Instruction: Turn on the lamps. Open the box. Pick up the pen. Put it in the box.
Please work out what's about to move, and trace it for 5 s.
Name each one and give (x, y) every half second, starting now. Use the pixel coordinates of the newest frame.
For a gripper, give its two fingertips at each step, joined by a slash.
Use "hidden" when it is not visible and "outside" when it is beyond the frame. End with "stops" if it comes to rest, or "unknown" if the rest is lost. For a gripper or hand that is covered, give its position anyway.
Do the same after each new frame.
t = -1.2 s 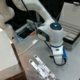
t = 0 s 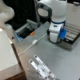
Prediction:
black pen: (62, 39) (62, 35) (63, 31) (63, 28) (64, 29) (65, 29) (65, 30) (66, 31) (66, 32) stops
gripper: (57, 39)/(57, 38) (57, 36)/(58, 35) (59, 30)/(59, 29) (59, 28)/(60, 27) (60, 27)/(61, 26) (61, 29)/(62, 28) (63, 31)/(63, 30) (63, 31)/(63, 30) (61, 32)/(65, 28) (60, 31)/(65, 27) (59, 31)/(64, 26)

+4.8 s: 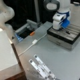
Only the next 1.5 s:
gripper: (59, 31)/(64, 26) (58, 32)/(63, 27) (54, 35)/(59, 29) (50, 38)/(56, 32)

